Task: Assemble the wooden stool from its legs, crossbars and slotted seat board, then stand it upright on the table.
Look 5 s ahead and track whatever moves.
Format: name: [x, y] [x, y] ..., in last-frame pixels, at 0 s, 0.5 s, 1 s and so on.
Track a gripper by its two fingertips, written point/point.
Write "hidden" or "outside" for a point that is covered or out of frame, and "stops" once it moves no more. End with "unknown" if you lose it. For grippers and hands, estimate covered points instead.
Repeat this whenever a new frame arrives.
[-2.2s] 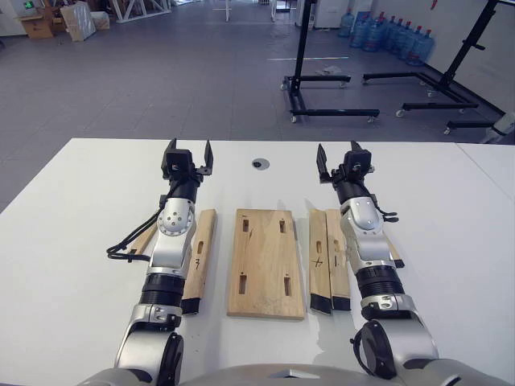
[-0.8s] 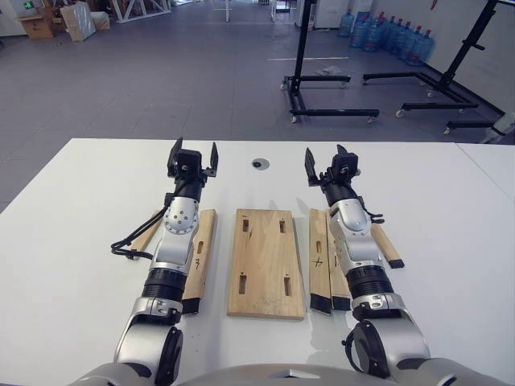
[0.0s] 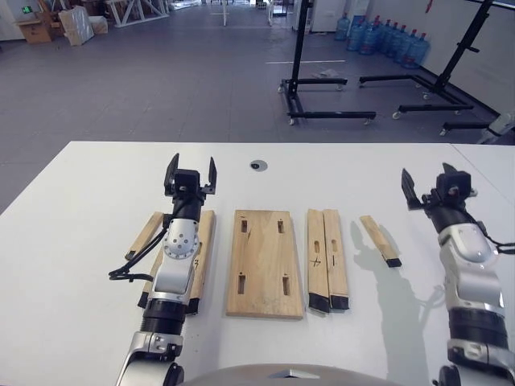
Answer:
short wooden crossbar: [381, 241] [381, 241] [376, 238] [362, 200] [289, 155] [249, 175] [251, 177] [243, 174] [194, 179] [167, 217] [158, 228]
left gripper: [178, 153]/[212, 157] [175, 158]/[209, 160] [175, 158]/[209, 160] [178, 153]/[210, 153] [217, 153]/[235, 149] [241, 159]/[249, 156] [242, 160]/[249, 158] [233, 158]/[240, 155] [187, 163]/[194, 161] [163, 201]/[170, 199] [155, 212]/[162, 211]
right gripper: [403, 168]/[443, 162] [380, 231]/[413, 228] [369, 249]/[391, 247] [358, 206]/[372, 204] [289, 167]/[301, 159] [251, 187]/[262, 177] [253, 189]/[263, 179] [261, 186]/[272, 174] [294, 174]/[313, 162] [311, 182]/[333, 173] [308, 183]/[330, 175]

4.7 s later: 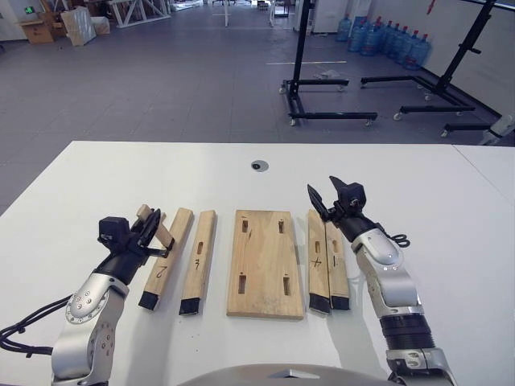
short wooden crossbar: [156, 227] [159, 229] [158, 229] [157, 229] [157, 229] [157, 229] [160, 228] [163, 227] [165, 227] [164, 227] [168, 216]
wooden leg marked 2: [167, 259] [164, 257] [165, 258] [166, 258] [166, 258] [166, 258] [167, 256] [168, 254] [168, 254] [168, 254] [176, 239]
left gripper: [153, 210]/[159, 209] [156, 213]/[163, 211] [147, 207]/[161, 207] [139, 176]/[158, 177] [126, 149]/[145, 149] [131, 161]/[149, 159] [106, 146]/[124, 144] [111, 184]/[131, 189] [150, 247]/[170, 262] [159, 254]/[181, 268] [162, 243]/[181, 250]
right gripper: [307, 184]/[330, 176] [308, 183]/[330, 174] [309, 180]/[331, 170] [309, 176]/[331, 167] [309, 174]/[331, 164] [305, 173]/[327, 162] [303, 174]/[325, 164] [303, 179]/[325, 170] [302, 184]/[324, 176] [300, 184]/[322, 176] [297, 184]/[318, 175]

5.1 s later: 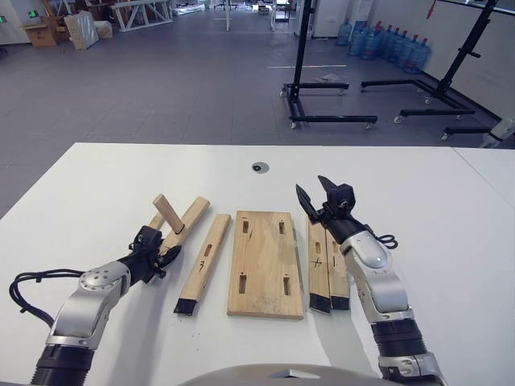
short wooden crossbar: [169, 214] [181, 142] [218, 161] [241, 155] [254, 132] [273, 156] [260, 185] [259, 198] [263, 193] stops
wooden leg marked 2: [178, 236] [223, 162] [262, 185] [290, 178] [310, 153] [313, 160] [298, 186] [298, 198] [301, 195] stops
slotted wooden seat board: [265, 263] [265, 263] [265, 263] [265, 263] [265, 263] [265, 263] [263, 264] [258, 270] stops
left gripper: [163, 240]/[181, 246] [206, 173]/[225, 179] [240, 196]/[256, 207] [253, 205]/[269, 219] [253, 204]/[269, 220] [228, 219]/[242, 233] [227, 217]/[241, 231] [224, 217]/[239, 230] [228, 218]/[244, 231] [224, 224]/[241, 236] [223, 239]/[243, 249]
right gripper: [296, 184]/[318, 175] [292, 160]/[307, 154] [293, 154]/[290, 146] [305, 139]/[297, 130] [325, 117]/[320, 107] [303, 149]/[310, 132] [286, 181]/[290, 163] [288, 194]/[290, 177] [297, 198]/[299, 185] [318, 222]/[330, 208] [323, 245]/[343, 237]

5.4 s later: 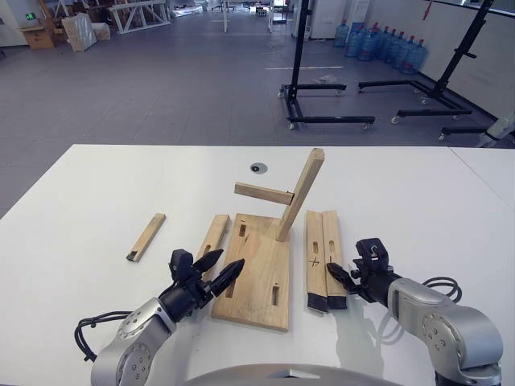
wooden leg marked 1: [334, 259] [355, 252] [361, 248] [362, 247] [363, 247] [364, 230] [325, 142] [250, 207] [248, 219] [242, 213] [230, 207]
left gripper: [223, 250]/[245, 260] [223, 252]/[245, 261] [222, 249]/[244, 259] [224, 247]/[245, 257] [226, 249]/[248, 258] [216, 234]/[239, 243] [226, 207]/[240, 225] [238, 205]/[250, 224] [225, 199]/[240, 208] [218, 195]/[234, 203] [214, 189]/[225, 198]
right gripper: [327, 264]/[353, 261] [349, 255]/[373, 259] [356, 240]/[378, 249] [346, 240]/[376, 245] [351, 250]/[373, 249] [354, 237]/[374, 237] [324, 185]/[337, 171] [262, 239]/[269, 218] [263, 250]/[269, 228] [268, 254]/[273, 229] [275, 252]/[279, 228]

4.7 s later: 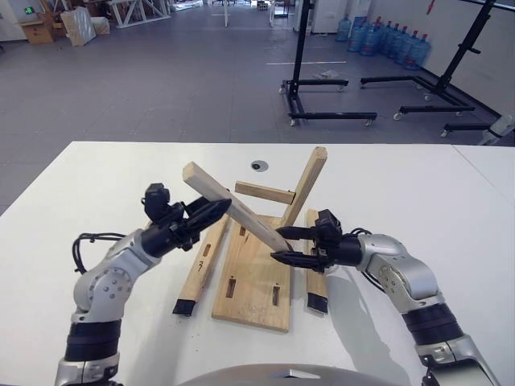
short wooden crossbar: [265, 192] [265, 192] [266, 192] [275, 195] [277, 202] [275, 203] stops
wooden leg marked 2: [302, 195] [302, 195] [303, 194] [312, 197] [316, 202] [313, 202] stops
wooden leg marked 1: [239, 211] [223, 204] [212, 197] [216, 199] [221, 204] [224, 203] [226, 201] [227, 200] [228, 200] stops
slotted wooden seat board: [257, 271] [257, 271] [257, 270] [265, 274] [273, 285] stops
left gripper: [216, 194]/[232, 201] [212, 186]/[221, 197] [210, 180]/[213, 194] [210, 186]/[214, 203] [213, 189]/[217, 205] [216, 186]/[221, 201] [219, 183]/[223, 198] [221, 183]/[225, 197] [222, 183]/[226, 197] [224, 183]/[228, 198] [227, 183]/[232, 196]
right gripper: [270, 255]/[274, 230] [278, 250]/[282, 227] [284, 247]/[288, 224] [281, 247]/[285, 224] [276, 252]/[281, 228] [291, 206]/[302, 181] [304, 160]/[320, 135] [301, 162]/[318, 142] [306, 163]/[325, 144] [310, 171]/[329, 151] [312, 174]/[333, 156]

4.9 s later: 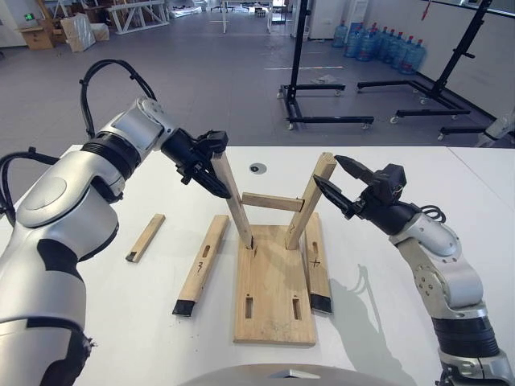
short wooden crossbar: [272, 202] [271, 201] [266, 200] [260, 199] [259, 197] [261, 196] stops
short wooden crossbar: [146, 236] [146, 236] [146, 236] [146, 236] [146, 236] [146, 236] [146, 236] [146, 236] [146, 236] [146, 236] [167, 225]
wooden leg marked 2: [310, 201] [308, 201] [302, 198] [296, 196] [295, 194] [297, 192] stops
wooden leg marked 1: [233, 200] [232, 199] [232, 198] [227, 196] [226, 194] stops
slotted wooden seat board: [272, 284] [271, 283] [273, 281] [269, 278] [267, 275] [266, 272] stops
left gripper: [227, 183]/[232, 197] [227, 179]/[233, 193] [227, 177]/[233, 191] [222, 176]/[228, 190] [221, 175]/[225, 190] [223, 173]/[226, 190] [225, 172]/[226, 191] [231, 110]/[233, 137] [125, 175]/[149, 188] [138, 242]/[157, 245] [158, 234]/[171, 236]
right gripper: [313, 175]/[334, 156] [310, 173]/[332, 155] [299, 169]/[320, 151] [294, 164]/[315, 149] [300, 158]/[319, 146] [316, 153]/[332, 142] [331, 147]/[344, 138] [344, 145]/[356, 137] [372, 136]/[385, 129] [362, 133]/[375, 126] [354, 139]/[365, 130]

